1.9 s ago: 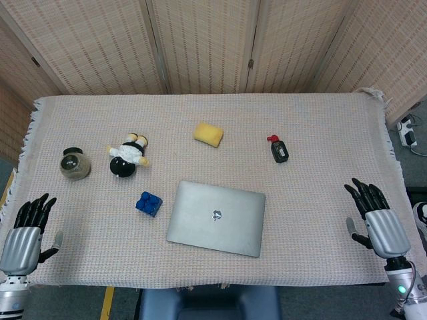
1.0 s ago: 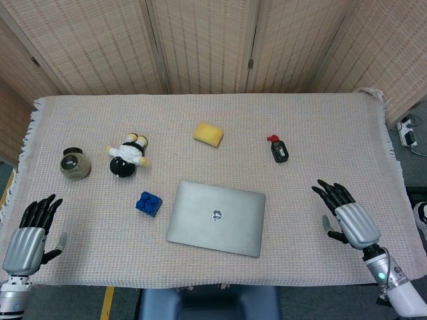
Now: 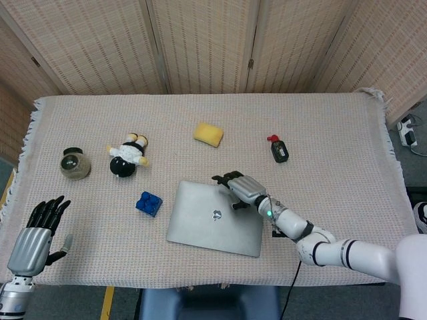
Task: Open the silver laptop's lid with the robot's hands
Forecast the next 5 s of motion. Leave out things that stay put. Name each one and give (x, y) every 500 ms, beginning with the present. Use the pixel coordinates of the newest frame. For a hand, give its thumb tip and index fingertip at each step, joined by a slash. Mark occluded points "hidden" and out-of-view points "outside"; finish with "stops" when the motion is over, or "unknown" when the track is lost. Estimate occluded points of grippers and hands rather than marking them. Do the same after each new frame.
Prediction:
silver laptop: (216, 218) (216, 220) (213, 228) (212, 229) (212, 229) (212, 229) (212, 229) (212, 229) (211, 225) (208, 215) (204, 205)
left robot hand: (70, 235)/(70, 201) (69, 235)/(68, 202) (70, 236)/(69, 203) (70, 236)/(69, 203) (71, 238)/(71, 204) (70, 239)/(70, 206) (69, 239)/(69, 206) (68, 239)/(67, 207) (67, 239)/(67, 207) (81, 240)/(83, 207) (104, 255)/(113, 223)
right robot hand: (220, 189)/(212, 178) (207, 191)/(198, 182) (202, 207)/(185, 193) (206, 215)/(186, 199) (231, 255)/(203, 232) (224, 265)/(195, 246) (219, 264)/(190, 247) (218, 263)/(189, 245) (215, 258)/(189, 242) (209, 247)/(185, 232) (198, 228)/(175, 213)

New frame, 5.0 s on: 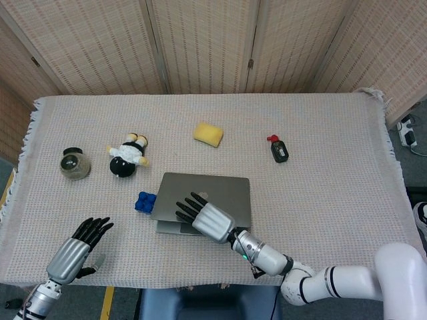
silver laptop: (204, 205) (203, 203) (202, 201) (202, 201) (202, 200) (202, 199) (202, 195) (204, 183) stops
left robot hand: (104, 255)/(113, 223) (142, 255)/(159, 228) (168, 245)/(187, 226) (175, 247)/(194, 227) (175, 247)/(194, 227) (175, 246)/(194, 227) (175, 247)/(195, 228) (176, 248)/(195, 229) (176, 248)/(195, 228) (153, 232)/(170, 204) (95, 219)/(99, 188)
right robot hand: (198, 228)/(175, 213) (196, 221)/(175, 205) (193, 221)/(173, 205) (193, 221)/(173, 205) (197, 218)/(177, 201) (204, 202)/(185, 183) (216, 169)/(200, 148) (230, 146)/(217, 122) (229, 140)/(216, 116) (261, 156)/(246, 129) (342, 209)/(334, 177)

